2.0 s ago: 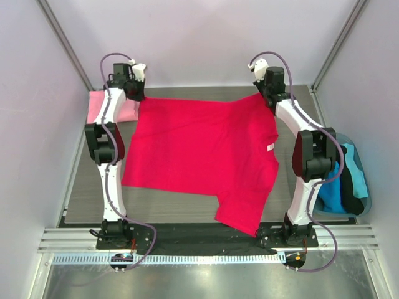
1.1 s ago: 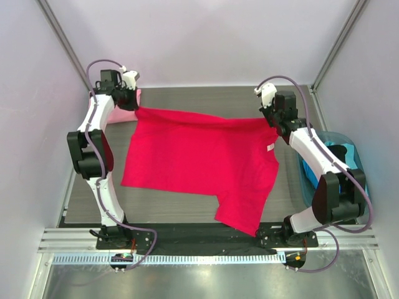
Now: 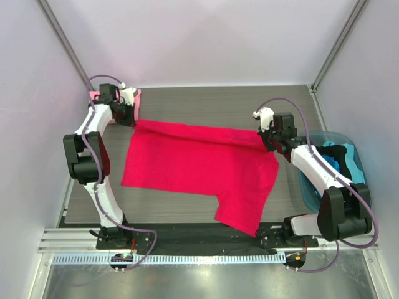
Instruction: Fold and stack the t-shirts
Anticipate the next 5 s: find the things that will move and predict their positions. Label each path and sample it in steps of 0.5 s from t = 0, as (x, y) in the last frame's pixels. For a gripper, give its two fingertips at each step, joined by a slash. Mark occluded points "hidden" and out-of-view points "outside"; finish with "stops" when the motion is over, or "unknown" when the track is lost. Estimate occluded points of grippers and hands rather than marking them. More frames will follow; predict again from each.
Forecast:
robot's left gripper: (135, 126)/(135, 126) (130, 123)/(133, 124) (146, 123)/(148, 123) (144, 132)/(146, 132) (142, 133)/(144, 134) (142, 134)/(144, 134) (141, 130)/(143, 130) (143, 130)/(145, 131) (139, 124)/(147, 126) (136, 125)/(146, 129) (129, 126)/(140, 129)
robot's right gripper: (266, 142)/(266, 142) (258, 145)/(262, 142) (257, 149)/(260, 147) (249, 141)/(253, 138) (247, 143)/(249, 142) (244, 141)/(244, 141) (248, 148)/(251, 146) (257, 138)/(260, 136) (273, 129)/(277, 128) (271, 133)/(275, 132) (274, 130)/(274, 130)

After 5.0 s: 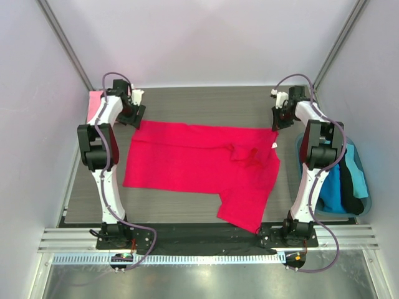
red t-shirt: (208, 164) (212, 161) (213, 161) (213, 161) (213, 154) (213, 136) (214, 138) (220, 169) (215, 189) (212, 180) (211, 174)
robot's left gripper: (129, 126)/(140, 129) (134, 124)/(143, 126) (142, 121)/(149, 122) (146, 120)/(149, 121) (144, 121)/(144, 121) (136, 100)/(136, 100) (120, 111)/(120, 111) (89, 131)/(89, 131) (114, 136)/(114, 136) (135, 145)/(135, 145) (139, 129)/(139, 129)
robot's right gripper: (274, 129)/(274, 129) (276, 125)/(276, 124) (277, 124)/(277, 124) (277, 124)/(277, 124) (277, 123)/(277, 123) (289, 101)/(289, 101) (311, 113)/(311, 113) (359, 140)/(359, 140) (312, 128)/(312, 128) (278, 138)/(278, 138) (276, 124)/(276, 124)

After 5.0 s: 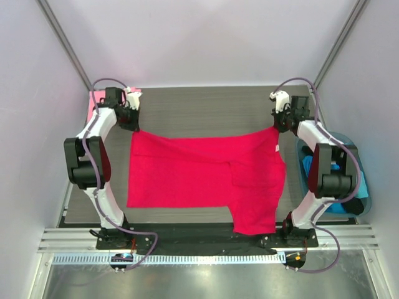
red t-shirt: (211, 175) (214, 161) (216, 148) stops
robot's left gripper: (139, 130)/(139, 130) (142, 119)/(142, 119) (142, 110)/(146, 111) (145, 120)/(152, 122) (146, 130)/(152, 133) (145, 130)/(150, 133) (147, 131)/(147, 131) (142, 133)/(142, 133) (137, 136)/(143, 139) (135, 129)/(147, 134) (132, 135)/(145, 140)
robot's right gripper: (276, 125)/(276, 125) (274, 112)/(274, 112) (274, 106)/(275, 106) (281, 97)/(286, 96) (276, 98)/(281, 97) (272, 102)/(276, 101) (270, 104)/(274, 103) (268, 110)/(272, 108) (267, 113)/(271, 111) (269, 139)/(272, 135) (274, 199)/(273, 194)

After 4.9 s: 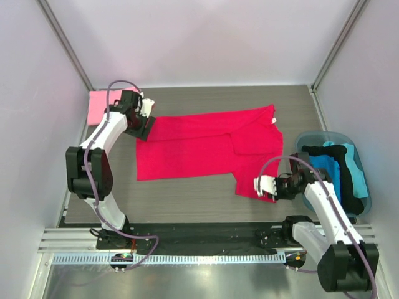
red t-shirt: (215, 149) (215, 149) (215, 149) (215, 149) (215, 148) (215, 148) (215, 148) (215, 148) (215, 148) (215, 146) (212, 141)
robot's left gripper: (134, 136)/(146, 140) (121, 136)/(135, 140) (115, 139)/(128, 142) (116, 141)/(130, 144) (116, 163)/(129, 162) (128, 174)/(136, 172) (136, 179)/(144, 178) (137, 184)/(144, 183) (140, 183)/(144, 182) (141, 176)/(141, 176) (139, 163)/(139, 163)
robot's right gripper: (274, 195)/(273, 190) (274, 209)/(271, 204) (273, 205)/(271, 201) (274, 204)/(272, 200) (274, 186)/(274, 186) (273, 181)/(273, 181) (273, 180)/(273, 180) (273, 180)/(273, 180) (273, 179)/(273, 179) (275, 173)/(275, 173) (276, 141)/(276, 141)

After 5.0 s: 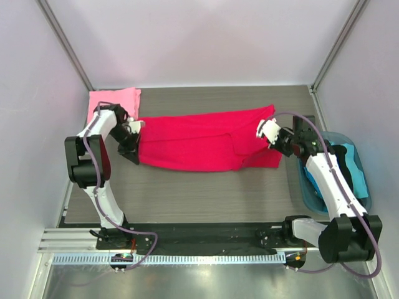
red t-shirt: (212, 141) (212, 135) (212, 131) (212, 131) (212, 131) (212, 131) (210, 135) (205, 145) stops
robot's left gripper: (139, 164)/(139, 164) (139, 146)/(139, 146) (140, 141)/(140, 141) (135, 142)/(141, 142) (133, 142)/(138, 142) (143, 147)/(147, 147) (142, 163)/(147, 163) (146, 186)/(151, 187) stops
robot's right gripper: (276, 144)/(276, 144) (274, 113)/(274, 113) (267, 101)/(267, 101) (262, 95)/(262, 94) (270, 97)/(274, 93) (259, 125)/(263, 122) (258, 123)/(262, 120) (244, 109)/(247, 106) (221, 121)/(222, 118) stops

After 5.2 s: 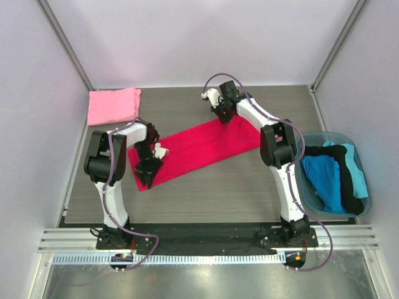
red t-shirt: (203, 148) (203, 147) (203, 148) (203, 148) (203, 148) (203, 149) (203, 151) (204, 155) (205, 158) (205, 158) (202, 154)
robot's left gripper: (146, 187)/(150, 188) (146, 186)/(151, 188) (141, 156)/(150, 164) (139, 180)/(145, 188) (143, 181)/(148, 187) (143, 185)/(149, 192) (141, 192)/(144, 196) (155, 212)/(155, 212) (173, 217)/(173, 217) (180, 218)/(180, 218) (208, 210)/(208, 210)
robot's right gripper: (221, 121)/(221, 121) (212, 119)/(215, 115) (219, 107)/(224, 102) (227, 118)/(232, 113) (234, 119)/(239, 113) (239, 117)/(244, 112) (239, 118)/(244, 113) (258, 116)/(265, 113) (256, 126)/(261, 123) (248, 116)/(252, 114) (220, 99)/(223, 96)

